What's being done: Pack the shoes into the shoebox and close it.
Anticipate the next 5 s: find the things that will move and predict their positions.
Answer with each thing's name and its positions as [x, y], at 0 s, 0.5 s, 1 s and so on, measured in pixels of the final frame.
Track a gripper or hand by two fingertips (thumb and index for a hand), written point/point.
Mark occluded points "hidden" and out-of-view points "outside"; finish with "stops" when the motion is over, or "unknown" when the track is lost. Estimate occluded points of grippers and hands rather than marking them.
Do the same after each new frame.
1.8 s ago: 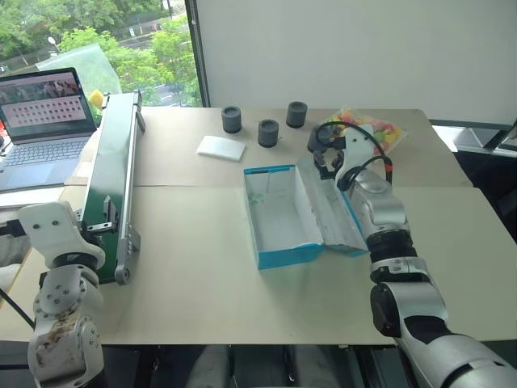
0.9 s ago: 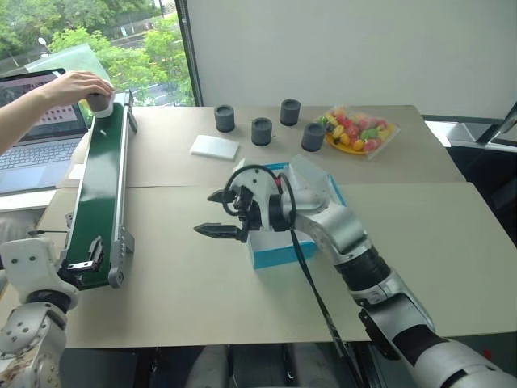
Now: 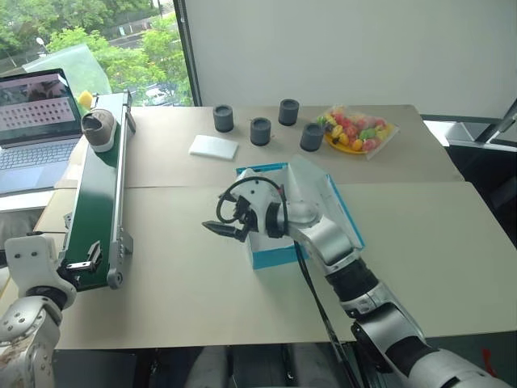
grey sneaker with white sole: [99, 130] [96, 151] [92, 174] [87, 200] [86, 213] [87, 216] [88, 218] [90, 215] [88, 218] [83, 224] [77, 228]
left gripper: [45, 247]/[99, 241] [47, 246]/[102, 240] [50, 248]/[104, 242] [52, 252]/[105, 247] [54, 253]/[107, 249] [56, 251]/[108, 248] [64, 248]/[107, 246] [74, 246]/[100, 246] [73, 246]/[111, 245] [71, 248]/[126, 242] [62, 249]/[116, 240]
right gripper: [202, 223]/[218, 196] [208, 236]/[221, 208] [211, 242]/[222, 213] [211, 241]/[223, 213] [211, 239]/[224, 211] [212, 235]/[225, 207] [212, 231]/[226, 203] stops

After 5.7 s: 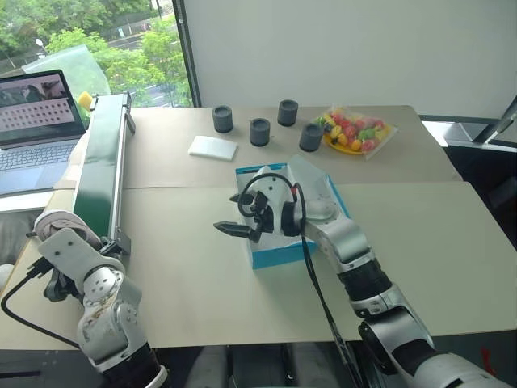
grey sneaker with white sole: [69, 234] [68, 232] [110, 202] [211, 159] [219, 157] [222, 153] [283, 145] [285, 211] [284, 213] [282, 214] [280, 215]
left gripper: [50, 249]/[101, 238] [59, 246]/[91, 236] [103, 223]/[127, 216] [195, 188]/[220, 187] [197, 187]/[226, 185] [187, 187]/[231, 185] [187, 198]/[222, 221] [201, 224]/[229, 254] [159, 210]/[197, 226] [118, 196]/[166, 199] [67, 209]/[120, 204]
right gripper: [213, 225]/[229, 199] [213, 220]/[229, 194] [212, 195]/[227, 179] [212, 148]/[222, 150] [211, 147]/[220, 153] [221, 148]/[228, 156] [283, 141]/[289, 148] [279, 207]/[287, 203] [265, 187]/[277, 178] [250, 168]/[267, 154] [221, 205]/[236, 180]

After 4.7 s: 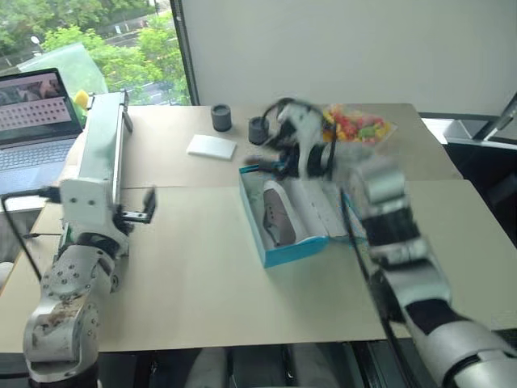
grey sneaker with white sole: hidden [1, 152] [51, 131] [101, 114] [99, 131] [95, 151] [91, 174] [87, 201] [79, 220] [70, 225] [69, 220]
left gripper: [101, 190]/[153, 188] [52, 219]/[105, 213] [49, 227]/[101, 221] [53, 231]/[105, 225] [52, 235]/[105, 229] [50, 240]/[102, 235] [54, 242]/[106, 237] [57, 245]/[108, 240] [65, 244]/[104, 244] [74, 242]/[95, 245] [77, 236]/[94, 237]
right gripper: [244, 160]/[263, 144] [215, 213]/[230, 186] [212, 222]/[226, 194] [211, 226]/[226, 199] [211, 221]/[228, 195] [211, 220]/[228, 194] [211, 218]/[228, 193] [213, 217]/[231, 192] [214, 215]/[233, 191] [217, 211]/[237, 187] [220, 204]/[241, 181]
human hand on the left: outside outside outside [76, 118]/[85, 114] [9, 201]/[15, 207] [4, 206]/[9, 212] [12, 204]/[17, 212] stops

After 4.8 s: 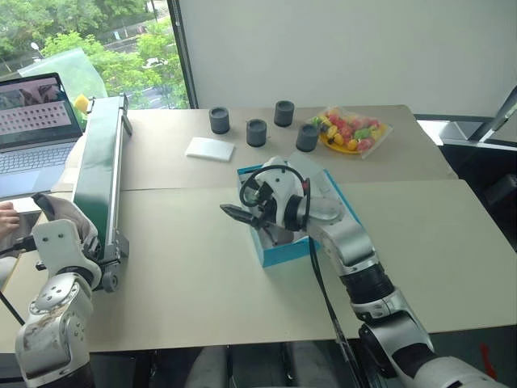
grey sneaker with white sole: [69, 226] [69, 211] [127, 157] [228, 168] [227, 171] [229, 165] [272, 169] [271, 196] [269, 208] [268, 215] [272, 213]
left gripper: [76, 242]/[93, 243] [78, 227]/[95, 228] [135, 181]/[152, 182] [224, 189]/[239, 192] [223, 194]/[238, 197] [214, 191]/[235, 201] [177, 210]/[195, 227] [181, 211]/[198, 229] [182, 210]/[200, 228] [184, 208]/[201, 226] [183, 204]/[200, 222]
right gripper: [220, 205]/[241, 183] [220, 201]/[242, 180] [214, 175]/[238, 169] [219, 150]/[231, 151] [221, 161]/[229, 163] [227, 150]/[234, 156] [267, 152]/[274, 156] [267, 182]/[273, 182] [262, 199]/[269, 196] [257, 205]/[266, 198] [259, 186]/[270, 178]

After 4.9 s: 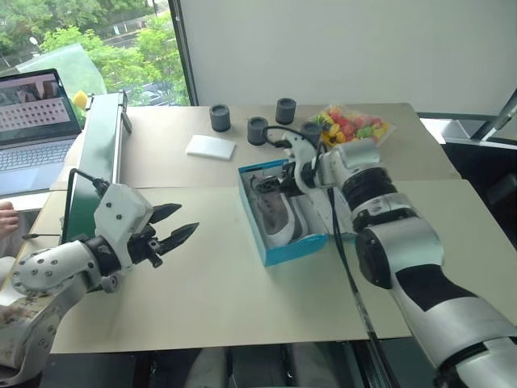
grey sneaker with white sole: [285, 214] [288, 213] [284, 213] [290, 214] [282, 214] [272, 213] [268, 211] [266, 211] [264, 201] hidden hidden
grey sneaker with white sole: [272, 213] [270, 213] [264, 212] [271, 212] [263, 213] [253, 213] [249, 211] [247, 212] [243, 203] hidden hidden
blue shoebox with hinged lid: [294, 209] [298, 209] [292, 209] [300, 209] [292, 210] [281, 209] [276, 207] [273, 208] [274, 190] [261, 191] [252, 191]
left gripper: [182, 205]/[200, 223] [187, 200]/[204, 217] [196, 199]/[212, 217] [200, 201]/[214, 219] [205, 195]/[219, 214] [206, 190]/[220, 209] [205, 188]/[218, 208] [202, 190]/[217, 209] [201, 190]/[215, 209] stops
right gripper: [255, 188]/[267, 179] [274, 178]/[281, 172] [344, 282]/[350, 275] [345, 265]/[350, 261] [341, 252]/[345, 250] [335, 238]/[339, 236] [323, 235]/[327, 233] [318, 234]/[322, 231] [308, 212]/[313, 208] [306, 175]/[310, 171] [264, 169]/[269, 165]

